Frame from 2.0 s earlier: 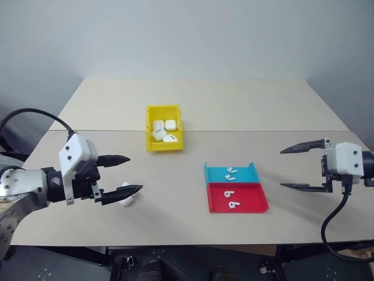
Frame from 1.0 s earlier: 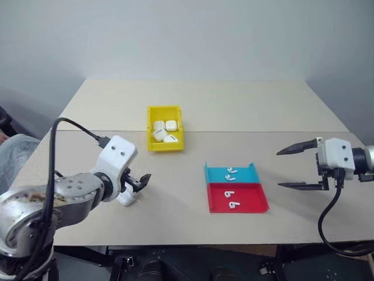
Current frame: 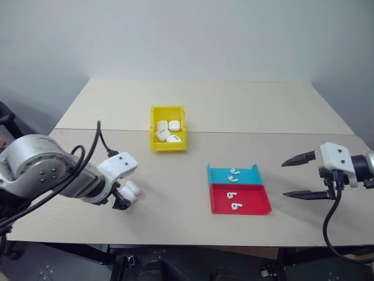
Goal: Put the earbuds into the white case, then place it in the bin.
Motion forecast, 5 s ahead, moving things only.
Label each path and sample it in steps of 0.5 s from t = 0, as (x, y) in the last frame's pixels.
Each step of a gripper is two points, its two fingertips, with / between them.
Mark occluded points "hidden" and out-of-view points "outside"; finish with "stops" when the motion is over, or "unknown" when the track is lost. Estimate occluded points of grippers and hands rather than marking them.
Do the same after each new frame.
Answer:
white earbud case: (129, 193) (129, 193) (129, 193) (129, 193) (130, 192) (148, 168) (179, 162) (185, 179) (185, 181) stops
left gripper: (115, 185)/(130, 205) (116, 186)/(132, 205) (118, 188)/(135, 205) (118, 189)/(134, 206) (120, 190)/(133, 203) (139, 164)/(154, 177) (172, 154)/(189, 173) (178, 170)/(196, 190) stops
right gripper: (281, 166)/(282, 194) (285, 165)/(286, 194) (289, 165)/(290, 194) (292, 164)/(292, 193) (293, 164)/(293, 193) (287, 155)/(287, 183) (259, 176)/(267, 207) (241, 186)/(245, 212) (236, 191)/(238, 210) (235, 196)/(237, 209) (235, 200)/(236, 209)

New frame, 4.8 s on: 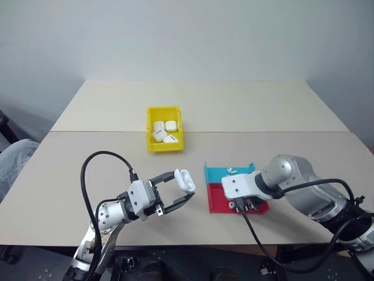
white earbud case: (185, 181) (183, 182) (183, 183) (185, 181) (196, 175) (205, 174) (207, 174) (204, 176) (198, 182) (192, 188) (189, 191)
white earbud: (234, 205) (234, 205) (234, 205) (231, 192) (227, 145) (218, 138) (211, 155) (205, 164) (199, 172) (193, 180) (190, 183)
left gripper: (178, 173)/(195, 193) (177, 174)/(194, 194) (177, 174)/(194, 195) (179, 172)/(196, 193) (189, 165)/(207, 189) (199, 162)/(215, 190) (200, 162)/(217, 192) (198, 165)/(214, 194) (193, 171)/(206, 198) (187, 177)/(199, 202) (184, 180)/(195, 203)
right gripper: (235, 198)/(236, 209) (235, 201)/(236, 208) (235, 203)/(235, 207) (230, 190)/(231, 194) (225, 142)/(224, 148) (214, 132)/(213, 141) (207, 149)/(206, 159) (207, 155)/(207, 166) (216, 156)/(217, 168) (224, 157)/(226, 170) (228, 160)/(231, 172)

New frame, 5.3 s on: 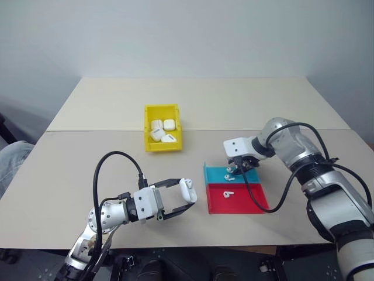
white earbud case: (188, 191) (188, 192) (189, 193) (192, 186) (200, 171) (209, 163) (210, 162) (210, 162) (210, 163) (218, 170) (217, 160)
white earbud: (189, 183) (189, 184) (190, 186) (192, 178) (201, 162) (210, 155) (212, 155) (212, 155) (212, 155) (221, 163) hidden
white earbud: (231, 170) (231, 170) (231, 170) (229, 156) (228, 139) (227, 151) (222, 159) (217, 164) (216, 167) (224, 172) hidden
left gripper: (183, 180)/(195, 203) (184, 181)/(195, 204) (185, 182)/(196, 205) (187, 175)/(199, 198) (193, 161)/(210, 184) (202, 154)/(220, 179) (203, 154)/(221, 179) (203, 154)/(221, 179) (203, 155)/(220, 179) (213, 158)/(224, 183) (211, 149)/(222, 172)
right gripper: (229, 163)/(231, 174) (229, 167)/(231, 174) (230, 168)/(231, 172) (229, 153)/(228, 159) (226, 136)/(224, 144) (225, 147)/(222, 156) (220, 154)/(217, 164) (215, 159)/(212, 169) (224, 156)/(219, 175) (210, 153)/(211, 155) (214, 153)/(214, 156)

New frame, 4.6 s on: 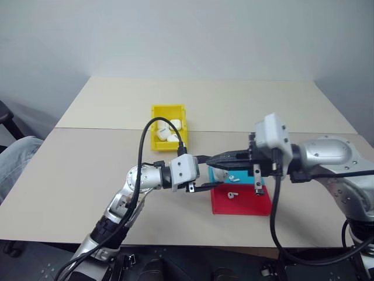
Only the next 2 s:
white earbud case: (220, 171) (217, 157) (214, 144) hidden hidden
left gripper: (213, 158)/(224, 183) (211, 147)/(222, 169) (208, 136)/(220, 156) (162, 121)/(176, 127) (170, 105)/(191, 111)
right gripper: (206, 161)/(206, 163) (216, 152)/(217, 154) (227, 142)/(227, 145) (236, 154)/(236, 155) (241, 159)/(241, 161)

